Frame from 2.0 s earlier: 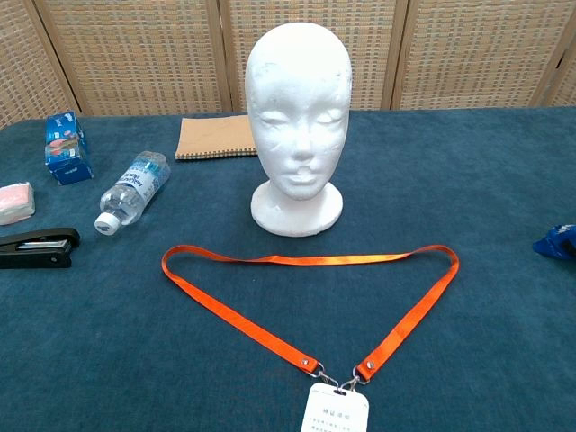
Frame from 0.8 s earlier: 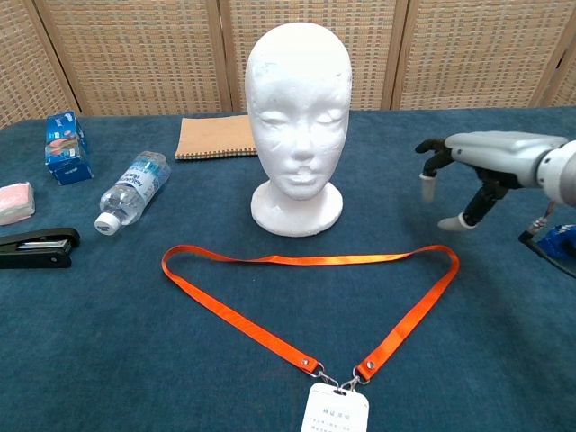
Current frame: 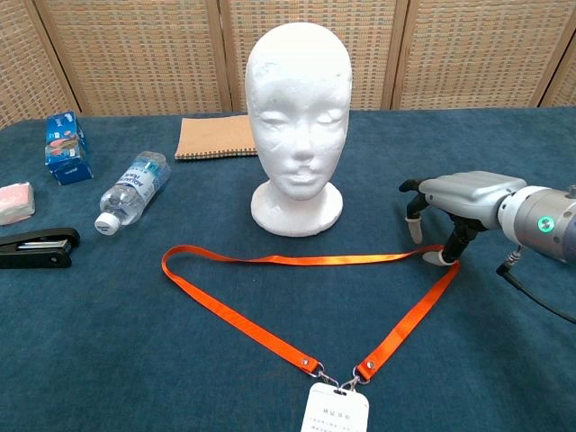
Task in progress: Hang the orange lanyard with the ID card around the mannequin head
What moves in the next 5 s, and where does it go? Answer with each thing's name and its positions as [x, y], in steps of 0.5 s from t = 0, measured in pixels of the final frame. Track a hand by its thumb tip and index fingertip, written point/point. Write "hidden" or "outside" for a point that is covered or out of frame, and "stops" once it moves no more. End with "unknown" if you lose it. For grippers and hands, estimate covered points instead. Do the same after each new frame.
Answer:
orange lanyard with ID card: [315, 335] [315, 335] [316, 332] [319, 329] [321, 327] [322, 328] [324, 329] [318, 324] [307, 274] [298, 176] [291, 128]
left robot hand: outside outside outside [114, 203]/[131, 171] [165, 224]/[180, 199] [195, 250]/[207, 233] [200, 256]/[205, 250] [192, 234]/[195, 231] [174, 148]/[179, 146] [157, 39]/[162, 38] [157, 0]/[162, 0]
right robot hand: [424, 257]/[419, 241] [421, 254]/[422, 249] [422, 246]/[423, 242] [426, 239]/[427, 235] [431, 236]/[432, 231] [432, 238]/[432, 233] [433, 241]/[433, 236] [426, 234]/[426, 229] [418, 142]/[418, 135] [419, 33]/[417, 30] [402, 0]/[400, 0]

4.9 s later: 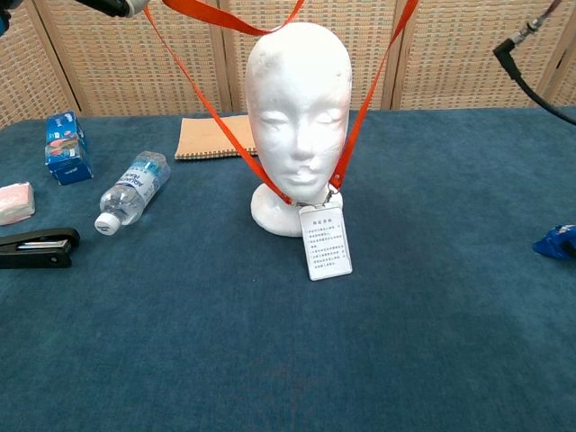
orange lanyard with ID card: [290, 128] [293, 129] [293, 133] [297, 191] [299, 214] [299, 214] [299, 214] [299, 214] [298, 222] [297, 248] [302, 284]
left robot hand: [151, 0]/[157, 0] [178, 1]/[181, 0] [183, 28]/[182, 23] [161, 20]/[164, 7] [47, 69]/[39, 20] outside outside outside outside outside outside
right robot hand: [405, 0]/[403, 0] [390, 0]/[388, 0] [380, 0]/[378, 0] [424, 0]/[413, 0] [534, 7]/[525, 0] [553, 147]/[505, 105] [453, 258]/[401, 215] [398, 289]/[356, 253] [397, 313]/[351, 279] [409, 363]/[349, 329] [412, 411]/[347, 386]

